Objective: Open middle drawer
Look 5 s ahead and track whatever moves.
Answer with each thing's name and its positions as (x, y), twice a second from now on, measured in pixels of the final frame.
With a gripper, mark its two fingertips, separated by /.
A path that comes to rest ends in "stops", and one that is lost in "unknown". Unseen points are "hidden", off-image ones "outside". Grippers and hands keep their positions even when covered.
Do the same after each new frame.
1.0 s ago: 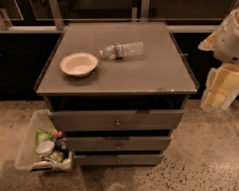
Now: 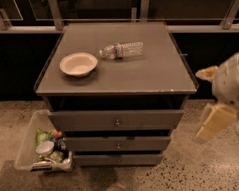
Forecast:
robot gripper: (196, 74)/(197, 140) (185, 108)/(178, 169) (177, 135)/(165, 187) (178, 137)/(161, 187) (174, 137)/(153, 179) (170, 136)/(148, 171) (169, 137)/(146, 171) (165, 139)/(143, 170) (159, 139)/(136, 167) (153, 134)/(132, 162) (153, 133)/(131, 159)

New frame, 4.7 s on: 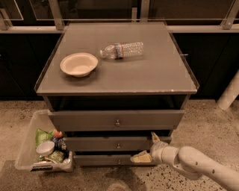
gray drawer with metal knob: (118, 143) (118, 143) (118, 143) (118, 143) (118, 143) (117, 145) (117, 147) (117, 149) (117, 152) (117, 153) (117, 154)
robot gripper: (152, 132)/(131, 159) (153, 133)/(132, 159) (153, 132)/(132, 156) (153, 131)/(132, 151) (153, 130)/(132, 148) (152, 131)/(132, 153) (153, 137)/(134, 160) (156, 143)/(138, 168) (158, 150)/(141, 176) (159, 154)/(144, 181) (166, 151)/(148, 177)

